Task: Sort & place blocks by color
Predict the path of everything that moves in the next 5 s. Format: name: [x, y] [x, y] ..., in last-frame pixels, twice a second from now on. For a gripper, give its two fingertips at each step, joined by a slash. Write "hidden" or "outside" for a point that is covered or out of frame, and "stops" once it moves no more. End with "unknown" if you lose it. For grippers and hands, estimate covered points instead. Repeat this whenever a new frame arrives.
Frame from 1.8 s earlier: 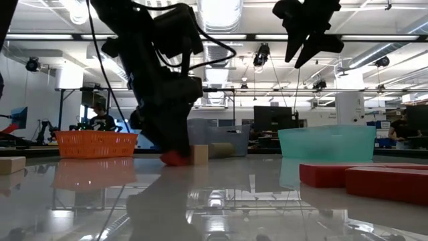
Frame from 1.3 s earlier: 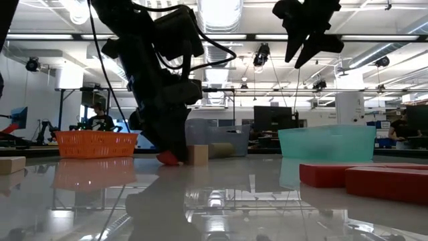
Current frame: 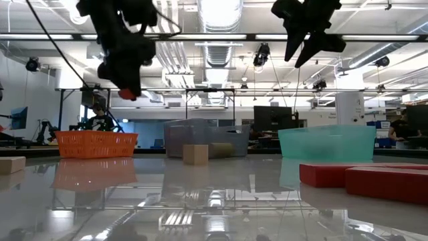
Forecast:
robot's left gripper: [134, 98]/[138, 95] [112, 117]/[117, 116] [100, 134]/[105, 134] [100, 137]/[105, 137] [100, 137]/[105, 137] [113, 120]/[119, 117] [132, 85]/[139, 78] [138, 60]/[144, 52] [137, 59]/[143, 51] [137, 63]/[142, 55] [137, 63]/[142, 55]
robot's right gripper: [287, 62]/[296, 68] [286, 59]/[296, 66] [286, 59]/[296, 65] [286, 59]/[296, 65] [286, 59]/[296, 65] [287, 52]/[298, 59] [255, 42]/[266, 53] [198, 74]/[207, 83] [180, 90]/[189, 92] [188, 119]/[203, 121] [187, 155]/[206, 157]

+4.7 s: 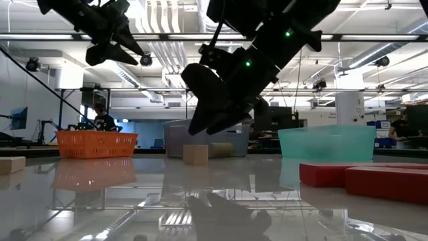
wooden cube: [196, 155] [196, 155] [197, 155] [209, 134] [266, 99] [300, 101] [307, 128] hidden hidden hidden hidden
robot's left gripper: [137, 63]/[142, 54] [137, 63]/[142, 55] [136, 64]/[142, 56] [137, 64]/[142, 56] [138, 63]/[143, 55] [141, 57]/[147, 48] [147, 47]/[152, 36] [149, 44]/[153, 33] [149, 45]/[154, 34] [152, 39]/[156, 26] [139, 46]/[147, 30]
robot's right gripper: [191, 132]/[207, 133] [187, 160]/[207, 161] [191, 159]/[203, 160] [197, 137]/[206, 141] [261, 93]/[269, 98] [302, 101]/[309, 103] [304, 130]/[310, 130] [300, 142]/[307, 142] [298, 141]/[309, 140] [289, 102]/[298, 105] [284, 72]/[292, 76]

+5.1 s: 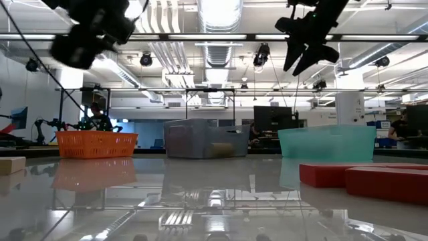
robot's left gripper: [120, 50]/[130, 33] outside outside outside outside outside outside outside outside outside [73, 14]/[74, 11]
robot's right gripper: [285, 72]/[293, 76] [287, 76]/[294, 80] [287, 76]/[293, 80] [286, 75]/[293, 79] [286, 75]/[292, 79] [285, 73]/[291, 78] [285, 73]/[291, 78] [285, 73]/[291, 78] [285, 73]/[291, 78] [285, 73]/[291, 78] [282, 50]/[284, 57]

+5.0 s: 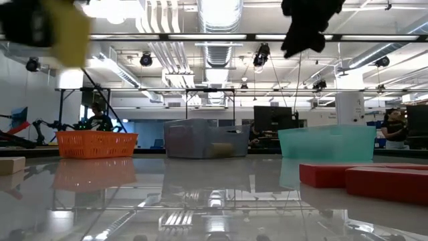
yellow block: [67, 31] hidden hidden hidden hidden hidden [231, 11] [224, 61] [217, 110] [218, 133] [221, 143]
robot's left gripper: [73, 14]/[74, 11] outside outside outside outside outside outside outside [137, 2]/outside [137, 6]/outside [137, 6]/outside
robot's right gripper: [282, 50]/[284, 57] outside outside outside outside outside outside/[222, 6] [208, 59]/[212, 65] [211, 112]/[218, 115] [214, 132]/[220, 133] [213, 141]/[221, 141]

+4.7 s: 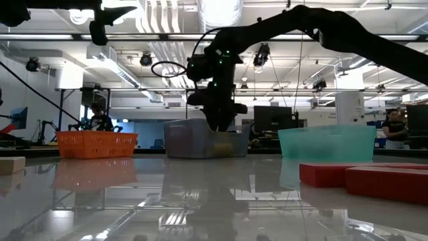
flat wooden block: [9, 165] [9, 165] [9, 165] [9, 165] [9, 165] [9, 165] [9, 165] [9, 165] [14, 161] [67, 109] [134, 39]
robot's left gripper: [137, 6]/outside [137, 6]/outside [147, 24]/[148, 6] [166, 50]/[172, 37] [105, 66]/[121, 60] [29, 100]/[53, 99] outside/[42, 131] outside/[31, 160] outside/[18, 167] [70, 125]/[86, 120] outside
robot's right gripper: [214, 137]/[220, 137] [213, 140]/[222, 140] [217, 101]/[224, 104] [226, 38]/[231, 43] [242, 13]/[245, 18] [247, 6]/[249, 11] [249, 6]/[251, 11] [251, 7]/[252, 12] [251, 7]/[252, 12] outside outside

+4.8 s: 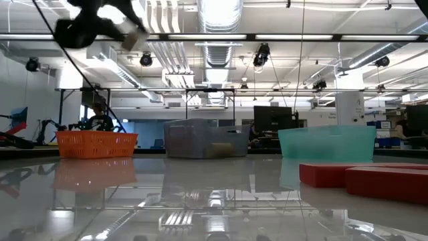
flat wooden block: [134, 39] hidden hidden hidden hidden hidden hidden hidden [285, 97] [308, 115] hidden
robot's left gripper: [136, 48]/[144, 38] outside outside outside outside outside outside outside outside outside outside
robot's right gripper: outside outside outside outside outside outside outside/[206, 8] [248, 63]/[253, 68] [281, 97]/[287, 100] [317, 127]/[324, 127] [312, 133]/[320, 132]

